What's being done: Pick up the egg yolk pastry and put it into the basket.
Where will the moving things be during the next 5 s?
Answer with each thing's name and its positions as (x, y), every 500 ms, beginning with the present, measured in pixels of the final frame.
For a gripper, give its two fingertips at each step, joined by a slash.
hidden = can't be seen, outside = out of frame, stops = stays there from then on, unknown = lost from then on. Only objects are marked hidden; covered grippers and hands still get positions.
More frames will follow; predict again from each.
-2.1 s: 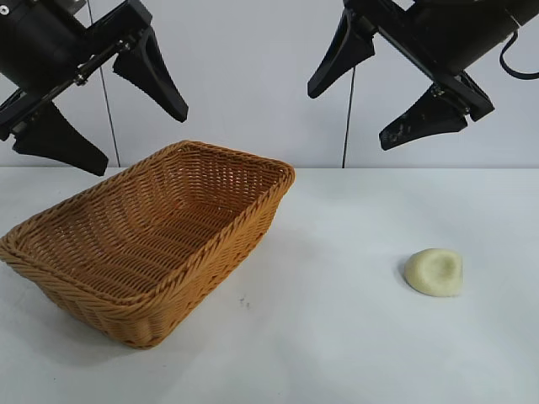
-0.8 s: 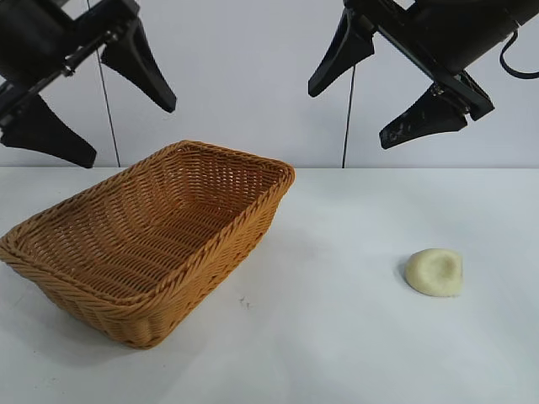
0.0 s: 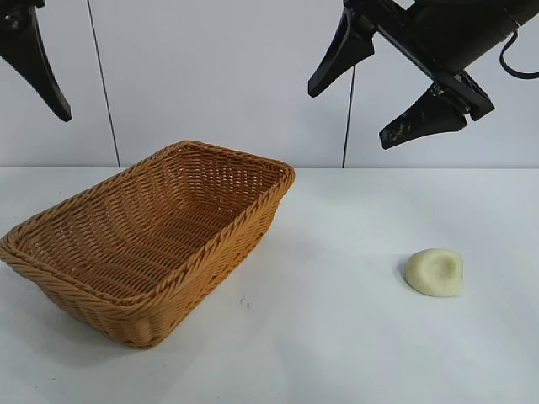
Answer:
brown wicker basket: (150, 241) (150, 241) (150, 241) (150, 241) (167, 225) (193, 209) (218, 215) (241, 243) (239, 254) stops
left gripper: (0, 173)/(68, 119) (0, 260)/(68, 194) (10, 323)/(97, 240) (43, 340)/(96, 276) (60, 278)/(75, 255) (65, 226)/(85, 223) (89, 212)/(112, 214) (111, 237)/(134, 238) (104, 252)/(144, 250) (68, 232)/(156, 219) (30, 162)/(110, 154)

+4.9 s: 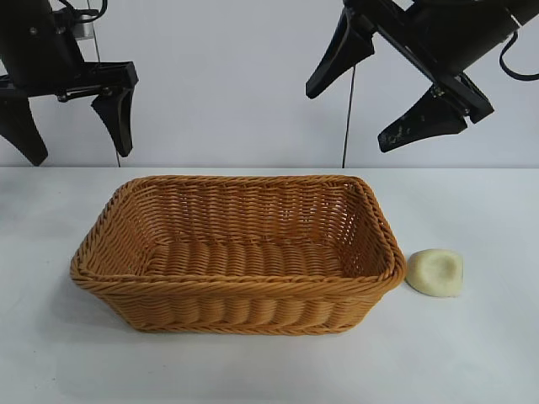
left gripper: (40, 163)/(125, 155) (0, 157)/(65, 150) (0, 159)/(16, 152) outside outside outside outside outside outside outside outside
right gripper: (309, 95)/(382, 147) (309, 95)/(382, 147) (309, 96)/(382, 149) (309, 98)/(381, 151) (309, 98)/(381, 151) (309, 98)/(381, 151) (309, 98)/(381, 151) (375, 104)/(458, 132) (436, 116)/(528, 122) (426, 212)/(513, 220) (415, 256)/(477, 265)

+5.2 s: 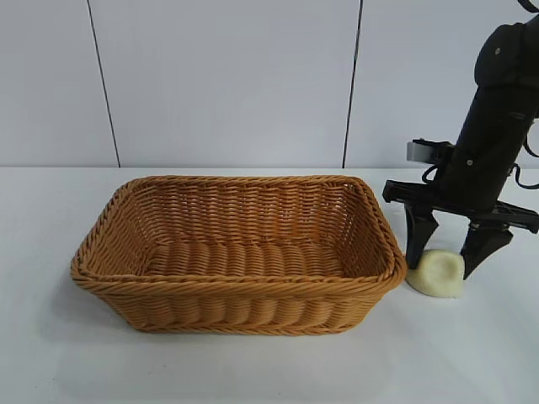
pale yellow egg yolk pastry: (435, 273) (444, 232) (424, 140) (322, 130) (236, 180) (234, 215) (232, 241) (232, 258) stops
right gripper: (411, 268)/(464, 277) (433, 232)/(458, 222) (411, 140)/(440, 128) (310, 129)/(338, 118) (227, 179)/(252, 169) (232, 186)/(275, 175) (238, 183)/(303, 170) (288, 173)/(366, 163) (414, 150)/(492, 150) (471, 148)/(532, 153) (531, 162)/(537, 167)

